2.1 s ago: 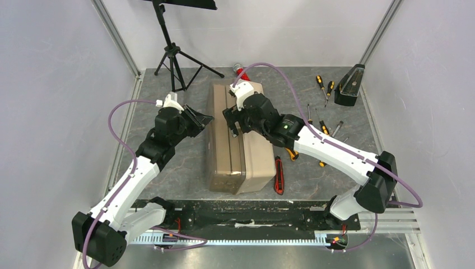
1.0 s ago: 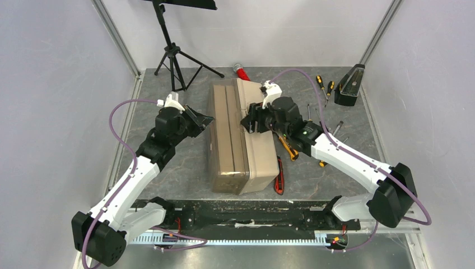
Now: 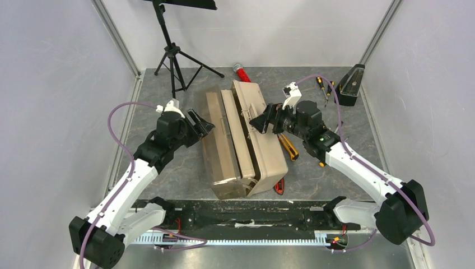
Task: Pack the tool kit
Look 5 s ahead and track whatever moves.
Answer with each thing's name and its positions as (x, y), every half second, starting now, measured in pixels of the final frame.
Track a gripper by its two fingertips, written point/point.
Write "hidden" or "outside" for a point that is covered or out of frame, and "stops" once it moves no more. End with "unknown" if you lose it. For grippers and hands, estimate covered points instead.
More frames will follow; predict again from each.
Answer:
beige cantilever toolbox: (239, 140) (236, 140) (236, 140) (236, 140) (236, 140) (234, 140) (231, 138) (228, 134) (223, 137) (216, 139) (212, 138)
robot's left gripper: (201, 134)/(213, 126) (196, 136)/(210, 128) (196, 136)/(210, 128) (196, 136)/(210, 128) (196, 136)/(210, 129) (194, 135)/(208, 128) (178, 129)/(194, 121) (170, 130)/(189, 123) (195, 110)/(214, 106) (185, 110)/(205, 107) (155, 125)/(175, 119)
robot's right gripper: (251, 121)/(266, 118) (254, 129)/(270, 123) (251, 145)/(270, 133) (254, 152)/(270, 140) (257, 150)/(268, 141) (261, 137)/(261, 136) (260, 137)/(260, 137) (259, 135)/(260, 135) (254, 138)/(255, 138) (252, 139)/(253, 139) (261, 139)/(262, 139)

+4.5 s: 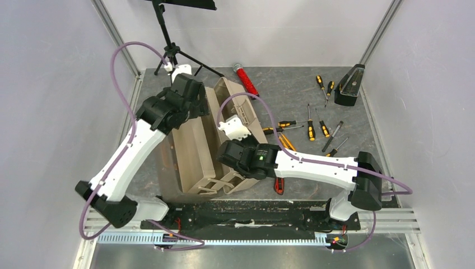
beige cantilever toolbox: (215, 139) (212, 138) (209, 138) (206, 138) (201, 138) (198, 138) (194, 139) stops
robot's left gripper: (182, 110)/(203, 107) (155, 127)/(175, 122) (153, 139)/(165, 135) (152, 137)/(165, 133) (147, 125)/(165, 117) (147, 129)/(164, 122) (149, 131)/(166, 124) (146, 138)/(166, 131) (140, 145)/(160, 140) (132, 130)/(152, 123) (123, 129)/(144, 121)
robot's right gripper: (253, 139)/(253, 139) (261, 139)/(262, 138) (263, 141)/(263, 140) (260, 147)/(261, 147) (256, 156)/(257, 156) (255, 156)/(256, 156) (239, 162)/(249, 163) (251, 138)/(272, 136) (281, 135)/(302, 131) (279, 157)/(295, 153) (274, 172)/(289, 168)

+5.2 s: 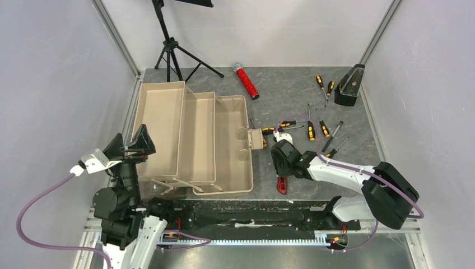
red utility knife: (281, 175) (270, 154) (251, 137) (212, 129) (185, 121) (179, 120) (182, 117) (172, 122) (160, 129) (154, 132) (153, 132)
robot's left gripper: (120, 132)/(142, 124) (122, 137)/(145, 130) (131, 137)/(152, 131) (131, 141)/(153, 135) (140, 139)/(161, 136) (172, 133)/(188, 134) (183, 131)/(184, 131) (156, 130)/(158, 129) (147, 137)/(168, 135) (129, 137)/(155, 132) (143, 135)/(167, 133)
robot's right gripper: (278, 171)/(285, 169) (276, 150)/(283, 148) (250, 131)/(256, 129) (209, 120)/(213, 119) (177, 112)/(181, 112) (179, 115)/(183, 115) (183, 111)/(188, 110) (222, 106)/(239, 102) (277, 133)/(299, 129) (286, 149)/(305, 145) (280, 148)/(295, 144)

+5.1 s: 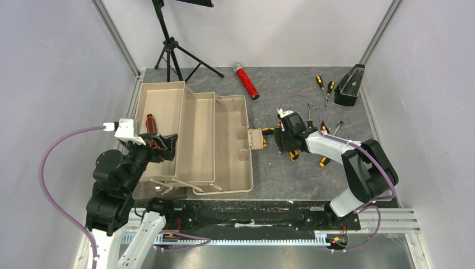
yellow utility knife: (287, 146) (286, 150) (285, 123) (273, 114) (259, 117) (240, 114) (208, 107) (173, 109) (160, 115) stops
robot's left gripper: (153, 132)/(176, 134) (174, 124)/(192, 128) (189, 113)/(203, 117) (227, 125)/(241, 130) (241, 131)/(256, 137) (248, 132)/(249, 133) (221, 127)/(221, 127) (163, 121)/(163, 121) (163, 122)/(169, 121) (151, 124)/(169, 117) (142, 130)/(165, 124)
robot's right gripper: (280, 149)/(294, 145) (286, 155)/(292, 153) (283, 128)/(288, 128) (270, 120)/(274, 120) (256, 123)/(259, 123) (249, 126)/(252, 126) (247, 126)/(260, 125) (276, 123)/(297, 122) (286, 125)/(308, 124) (288, 127)/(312, 125) (297, 133)/(321, 132)

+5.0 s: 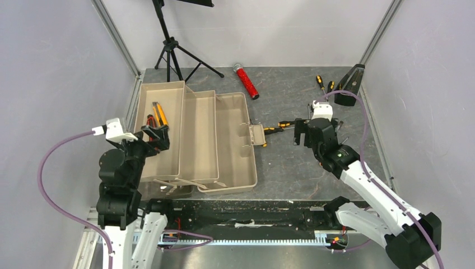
claw hammer with black grip: (332, 136) (332, 136) (332, 136) (332, 134) (335, 134) (322, 119) (246, 118) (209, 128) (200, 139) stops
robot's left gripper: (142, 130)/(165, 125) (141, 137)/(163, 130) (138, 139)/(160, 131) (137, 139)/(159, 131) (137, 139)/(159, 131) (139, 139)/(160, 131) (139, 139)/(160, 131) (135, 141)/(156, 132) stops
robot's right gripper: (298, 133)/(322, 133) (327, 142)/(340, 149) (331, 139)/(337, 142) (333, 131)/(339, 135) (337, 134)/(338, 134) (317, 115)/(318, 115) (240, 113)/(241, 113) (197, 130)/(199, 130) (198, 124)/(210, 123) (256, 109)/(276, 108) (276, 147)/(290, 142)

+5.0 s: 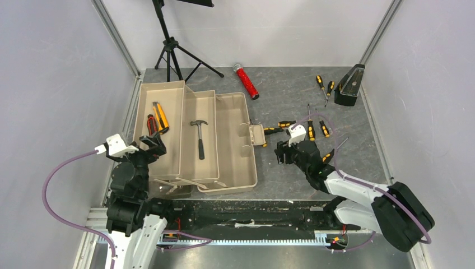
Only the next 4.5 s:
short black and yellow screwdriver: (259, 134) (261, 134) (262, 135) (264, 136) (266, 132) (251, 126) (220, 135) (222, 148) stops
robot's right gripper: (275, 150)/(288, 144) (263, 148)/(275, 143) (260, 144)/(267, 141) (269, 145)/(271, 145) (285, 141)/(287, 141) (257, 137)/(259, 137) (226, 144)/(228, 144) (220, 145)/(233, 143) (260, 117)/(282, 120) (283, 128)/(302, 133)

